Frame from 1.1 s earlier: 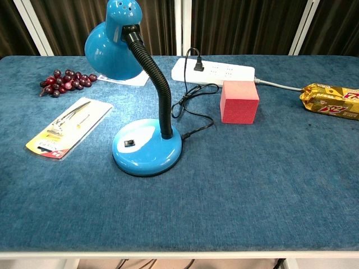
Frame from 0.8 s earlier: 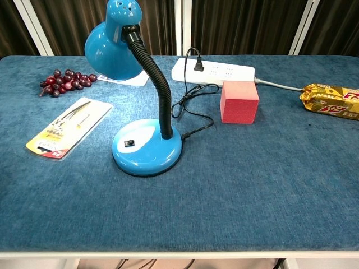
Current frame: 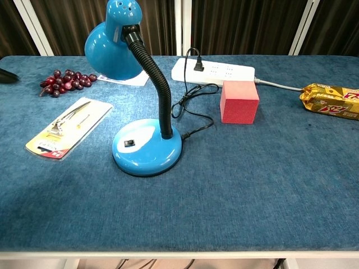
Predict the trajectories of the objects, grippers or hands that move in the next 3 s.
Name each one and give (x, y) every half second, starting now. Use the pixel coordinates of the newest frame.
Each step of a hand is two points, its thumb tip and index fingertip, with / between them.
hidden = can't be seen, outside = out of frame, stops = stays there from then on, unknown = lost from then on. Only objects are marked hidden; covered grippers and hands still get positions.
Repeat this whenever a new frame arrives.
left robot hand: (0, 132)/(18, 78) (70, 179)/(112, 136) (93, 177)/(133, 140) (100, 178)/(136, 142) (101, 179)/(137, 144) (98, 175)/(136, 140) outside

